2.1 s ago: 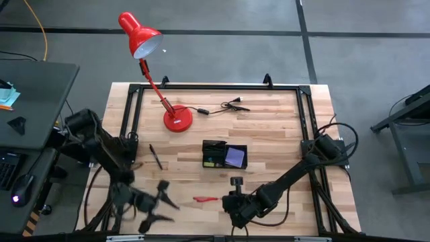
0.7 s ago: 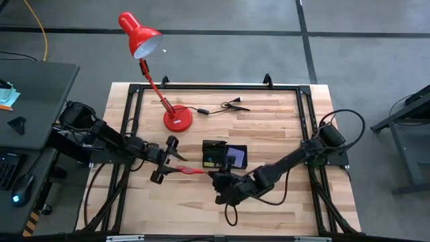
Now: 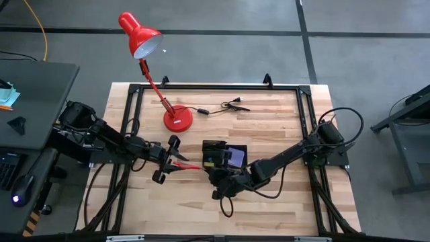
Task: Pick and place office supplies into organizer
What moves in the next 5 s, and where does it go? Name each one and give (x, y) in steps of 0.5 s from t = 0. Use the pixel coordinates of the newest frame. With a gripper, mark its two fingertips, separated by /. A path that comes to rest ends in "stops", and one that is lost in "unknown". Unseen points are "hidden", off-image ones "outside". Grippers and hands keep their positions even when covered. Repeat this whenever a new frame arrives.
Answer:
red-handled scissors: (192, 167) (190, 163) (193, 157) (205, 152) (210, 146) stops
robot's left gripper: (189, 161)/(186, 168) (189, 161)/(188, 163) (190, 155)/(190, 156) (202, 153)/(202, 154) (210, 147)/(210, 148) (204, 142)/(204, 143) (208, 143)/(208, 144) (207, 139)/(208, 145) (200, 165)/(198, 174) (185, 175)/(184, 184) (172, 196)/(166, 204)
robot's right gripper: (205, 169)/(205, 169) (204, 168)/(204, 168) (214, 164)/(216, 159) (234, 167)/(240, 158) (245, 173)/(251, 164) (244, 173)/(250, 164) (243, 173)/(249, 164) (242, 172)/(249, 163) (241, 173)/(248, 164) (243, 172)/(250, 163) (260, 160)/(267, 151)

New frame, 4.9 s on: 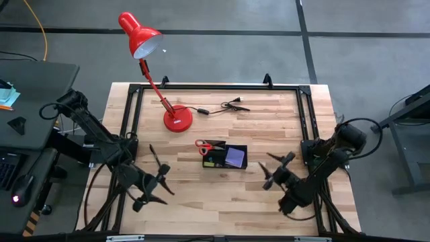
robot's left gripper: (175, 195)/(170, 203) (168, 180)/(163, 187) (170, 169)/(166, 177) (165, 167)/(160, 174) (172, 158)/(169, 165) (174, 147)/(174, 154) (169, 130)/(172, 133) (172, 140)/(178, 140) (160, 157)/(166, 154) (153, 162)/(159, 158) (152, 162)/(158, 158)
robot's right gripper: (257, 162)/(264, 153) (285, 153)/(290, 146) (287, 156)/(291, 149) stops

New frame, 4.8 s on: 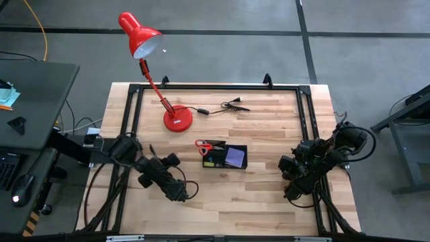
black pen: (156, 157) (156, 157) (156, 157) (161, 155) (170, 152) (179, 152) (185, 157) (187, 152) (188, 147) (188, 153) (188, 157)
robot's left gripper: (152, 163)/(158, 159) (152, 162)/(158, 158) (155, 162)/(161, 158) (160, 160)/(162, 159) (174, 156)/(175, 156) (178, 158)/(179, 158) (178, 163)/(179, 164) (182, 151)/(183, 152) (183, 152)/(184, 153) (181, 162)/(182, 163) (181, 166)/(182, 167)

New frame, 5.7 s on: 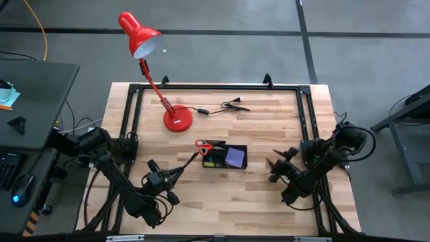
robot's right gripper: (268, 157)/(274, 149) (253, 165)/(260, 156) (233, 166)/(239, 157) (214, 182)/(214, 170) (205, 166)/(204, 156) (204, 166)/(202, 157) (198, 165)/(197, 156) (197, 161)/(196, 156) (196, 162)/(195, 160) (196, 161)/(195, 160) (195, 157)/(195, 156)

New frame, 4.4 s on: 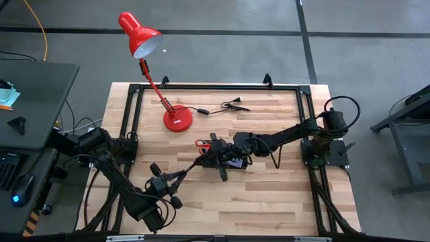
black pen: (190, 167) (188, 162) (193, 148) (216, 136) (219, 142) (218, 145) (216, 144) stops
robot's left gripper: (185, 171)/(186, 173) (183, 169)/(185, 172) (174, 163)/(176, 165) (171, 163)/(172, 165) (171, 162)/(173, 165) (171, 162)/(173, 165) (171, 162)/(173, 165) (173, 164)/(174, 167) (181, 175)/(182, 178) (199, 238)/(197, 241) (204, 176)/(203, 180)
robot's right gripper: (196, 162)/(195, 160) (196, 159)/(195, 158) (196, 149)/(197, 147) (217, 133)/(218, 132) (220, 140)/(220, 139) (217, 142)/(217, 140) (214, 148)/(218, 137) (220, 168)/(221, 153) (226, 184)/(223, 168) (233, 196)/(225, 179) (249, 182)/(242, 165)

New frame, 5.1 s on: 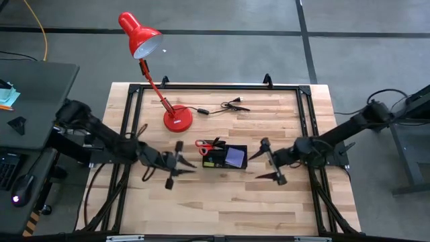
robot's left gripper: (199, 169)/(198, 173) (185, 152)/(185, 155) (178, 143)/(178, 146) (168, 130)/(168, 132) stops
robot's right gripper: (254, 178)/(247, 161) (260, 166)/(254, 150) (268, 159)/(261, 144) (276, 154)/(271, 138) (270, 151)/(267, 136) stops

